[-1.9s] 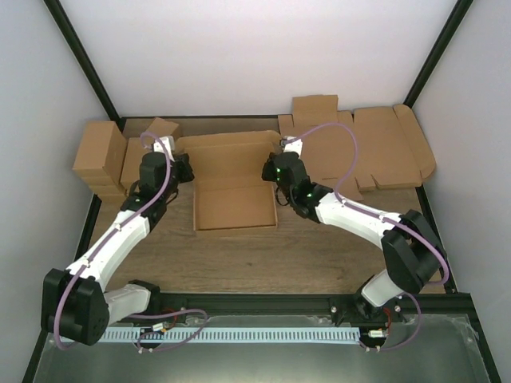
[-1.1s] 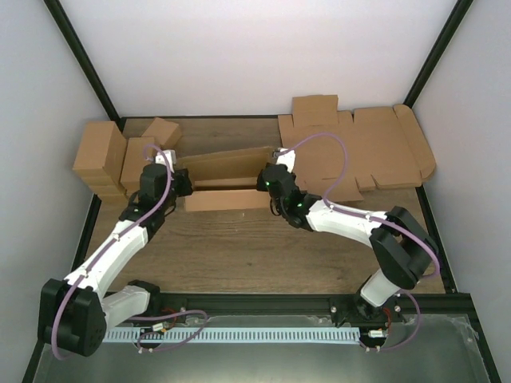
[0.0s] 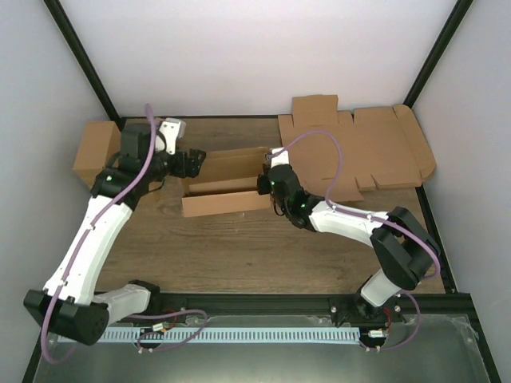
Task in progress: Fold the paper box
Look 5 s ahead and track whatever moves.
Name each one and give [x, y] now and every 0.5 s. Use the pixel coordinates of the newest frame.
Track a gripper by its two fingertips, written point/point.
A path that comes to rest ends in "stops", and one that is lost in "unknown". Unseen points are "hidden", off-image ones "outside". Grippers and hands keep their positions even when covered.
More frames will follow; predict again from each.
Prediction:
brown cardboard box with lid: [226, 183] [224, 185] [223, 186] [227, 191] [225, 197] [221, 201] stops
robot's left gripper: [179, 148]/[205, 154] [205, 147]/[223, 164] [213, 152]/[215, 155] [221, 159]/[221, 159] [228, 191]/[228, 191] [228, 196]/[228, 197] [227, 197]/[227, 197] [227, 197]/[227, 198] [228, 198]/[228, 198] [228, 199]/[228, 199] [228, 202]/[228, 203]
robot's right gripper: [264, 166]/[264, 166] [260, 167]/[260, 167] [257, 167]/[258, 167] [257, 178]/[264, 175] [262, 185]/[280, 179] [273, 198]/[290, 193] [289, 184]/[291, 184] [275, 193]/[275, 193] [261, 195]/[261, 195] [263, 192]/[263, 192] [263, 191]/[263, 191]

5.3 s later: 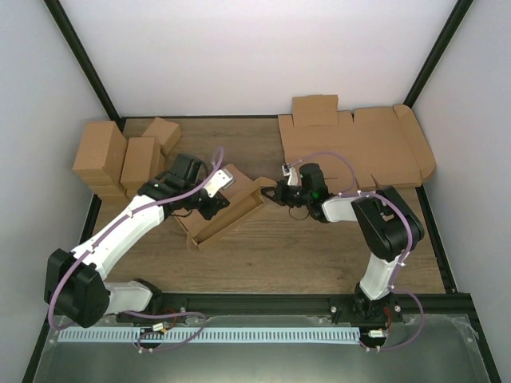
brown cardboard box with lid: [220, 205] [220, 206] [220, 207] [220, 209] [224, 212] [224, 213] [224, 214] [224, 214] [228, 215] [231, 212] [232, 212]
robot's left gripper: [228, 203]/[228, 203] [228, 204]/[228, 204] [228, 210]/[229, 211] [233, 218]/[234, 219] [238, 213]/[250, 226] [199, 177]/[227, 185] [173, 207]/[202, 199] [181, 221]/[205, 208] [202, 213]/[225, 206] [196, 200]/[221, 196] [187, 221]/[210, 213]
robot's right gripper: [261, 192]/[261, 192] [260, 197]/[260, 197] [281, 198]/[281, 198] [285, 191]/[286, 191] [283, 193]/[289, 193] [271, 183]/[284, 181] [251, 193]/[266, 191] [246, 201]/[259, 198] [258, 214]/[272, 210] [270, 208]/[287, 206] [268, 203]/[286, 203]

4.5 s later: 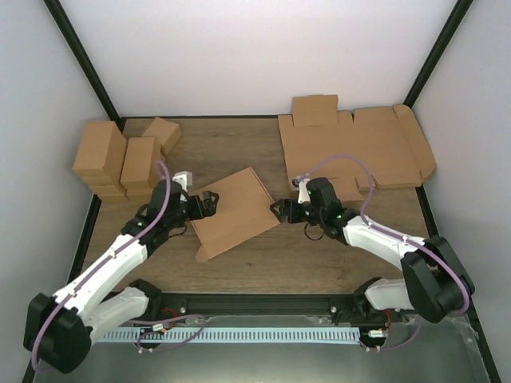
brown cardboard box with lid: [232, 212] [232, 212] [233, 211] [234, 209] [240, 203] [246, 196] [246, 192] [246, 192] [247, 202] [250, 220] [250, 210]
robot's left gripper: [193, 200]/[218, 196] [188, 225]/[210, 216] [198, 230]/[216, 221] [199, 225]/[216, 217] [203, 216]/[221, 208] [214, 222]/[230, 209] [208, 206]/[221, 189] [206, 200]/[220, 184] [202, 205]/[215, 191] [204, 218]/[214, 198] [207, 201]/[216, 178]
robot's right gripper: [270, 207]/[288, 206] [268, 204]/[285, 203] [263, 208]/[278, 207] [266, 206]/[280, 205] [273, 198]/[288, 197] [273, 175]/[289, 174] [275, 176]/[291, 181] [276, 178]/[291, 184] [280, 190]/[293, 195] [287, 199]/[297, 209] [285, 183]/[296, 198]

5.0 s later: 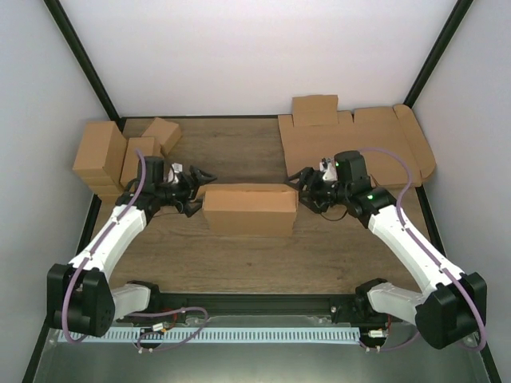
robot's left gripper: [206, 201]/[216, 177] [196, 193]/[214, 177] [177, 186]/[200, 179] [167, 173]/[186, 176] [186, 181]/[198, 186] [193, 185]/[203, 190] [197, 187]/[206, 192] [195, 185]/[203, 188] [202, 186]/[203, 186] [203, 192]/[203, 192] [201, 194]/[201, 194]
robot's right gripper: [285, 182]/[296, 197] [286, 184]/[306, 198] [286, 183]/[310, 186] [285, 178]/[299, 172] [247, 204]/[247, 204] [245, 200]/[245, 200] stops

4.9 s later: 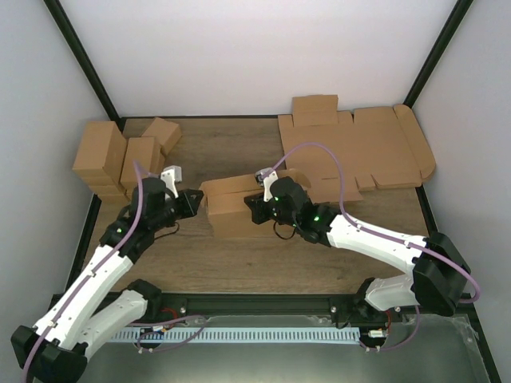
robot's left gripper: [201, 193]/[202, 193] [204, 192]/[205, 192] [206, 193]/[206, 193] [207, 195]/[207, 195] [208, 196]/[208, 196] [208, 196]/[209, 196] [207, 198]/[207, 198] [208, 198]/[208, 198] [208, 199]/[209, 199] [208, 203]/[208, 203] [211, 208]/[211, 208]

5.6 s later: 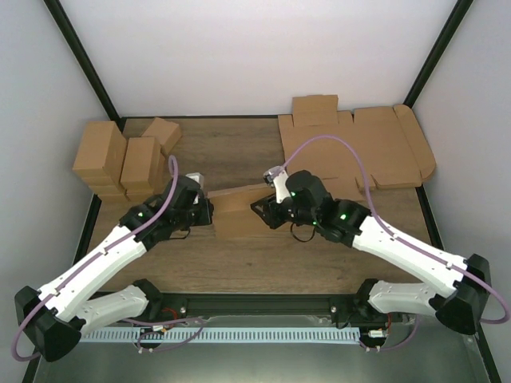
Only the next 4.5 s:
brown cardboard box with lid: [255, 209] [255, 209] [255, 209] [255, 209] [255, 209] [252, 205] [248, 200] [242, 189] [235, 176] [238, 170]
robot's left gripper: [208, 208]/[213, 207] [205, 205]/[217, 204] [206, 206]/[218, 205] [207, 207]/[220, 206] [209, 207]/[222, 206] [211, 201]/[214, 201] [203, 194]/[204, 194] [196, 180]/[197, 180] [187, 170]/[188, 170] [193, 165]/[194, 165]
robot's right gripper: [252, 205]/[258, 202] [297, 186]/[306, 183] [297, 189]/[312, 185] [297, 188]/[317, 182] [278, 186]/[302, 177] [275, 193]/[300, 180] [271, 212]/[294, 198] [249, 233]/[267, 212] [232, 204]/[255, 183] [208, 203]/[228, 179]

